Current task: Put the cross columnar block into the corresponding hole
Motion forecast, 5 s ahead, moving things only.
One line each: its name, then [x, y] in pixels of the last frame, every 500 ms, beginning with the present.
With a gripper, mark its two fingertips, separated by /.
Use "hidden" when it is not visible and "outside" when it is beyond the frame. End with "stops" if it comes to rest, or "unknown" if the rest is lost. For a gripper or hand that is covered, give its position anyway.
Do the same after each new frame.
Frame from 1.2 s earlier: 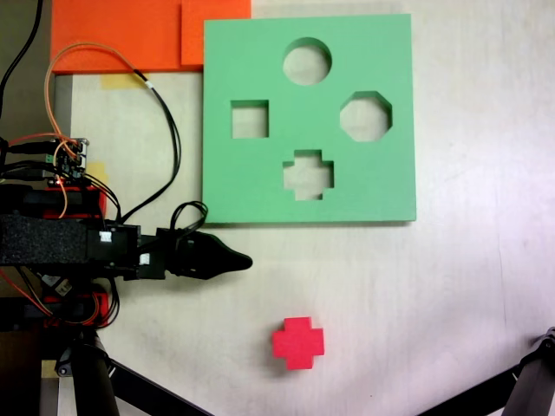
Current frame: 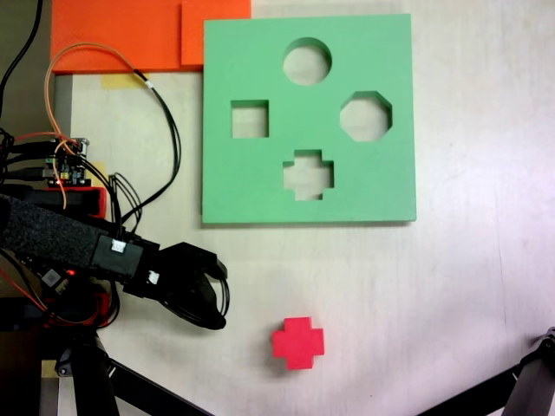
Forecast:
red cross-shaped block: [298, 343] [298, 343] [298, 343] [299, 343] [300, 339] [298, 303] [304, 215] [306, 171] stops
black robot gripper: [221, 324]/[225, 275] [246, 335]/[251, 269] [273, 382]/[283, 297] [295, 385]/[300, 316] [300, 368]/[301, 316] [293, 326]/[297, 276] [295, 235]/[297, 186] [298, 189]/[299, 141] [298, 186]/[299, 139] [298, 185]/[300, 138] [301, 203]/[302, 141]

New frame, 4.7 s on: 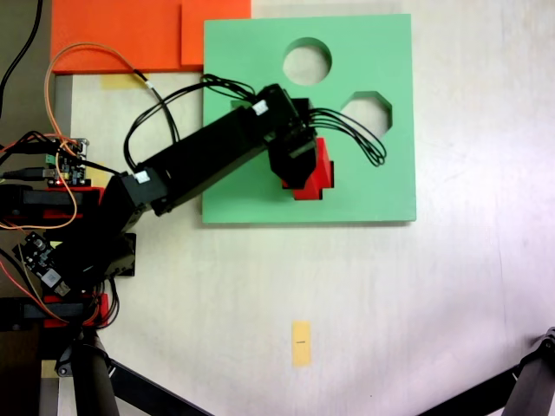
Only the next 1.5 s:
black robot gripper: [298, 185]/[300, 139] [303, 214]/[304, 142] [273, 202]/[242, 140] [277, 273]/[255, 244]

